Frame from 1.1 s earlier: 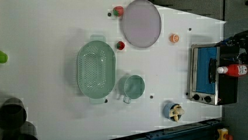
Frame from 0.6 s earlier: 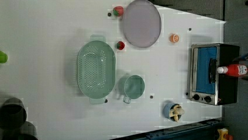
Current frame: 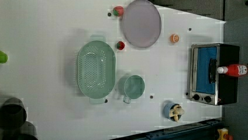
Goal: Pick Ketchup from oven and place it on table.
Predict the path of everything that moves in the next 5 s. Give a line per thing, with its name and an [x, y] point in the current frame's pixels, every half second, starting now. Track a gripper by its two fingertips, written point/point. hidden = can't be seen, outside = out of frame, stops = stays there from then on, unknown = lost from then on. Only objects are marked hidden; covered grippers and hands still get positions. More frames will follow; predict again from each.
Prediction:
red ketchup bottle: [236, 70] [235, 70] [235, 70] [235, 71] [234, 73] hidden hidden hidden [174, 65] [167, 72] [161, 69]
black robot gripper: outside outside [241, 69]/[247, 80] outside [238, 66]/[238, 80] outside outside outside [172, 58]/[181, 68] [165, 63]/[174, 75] [174, 53]/[182, 68]

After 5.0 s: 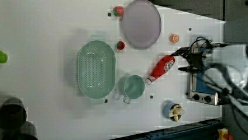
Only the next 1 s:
black robot gripper: [170, 55]/[178, 69] [216, 33]/[226, 53] [223, 35]/[231, 55]

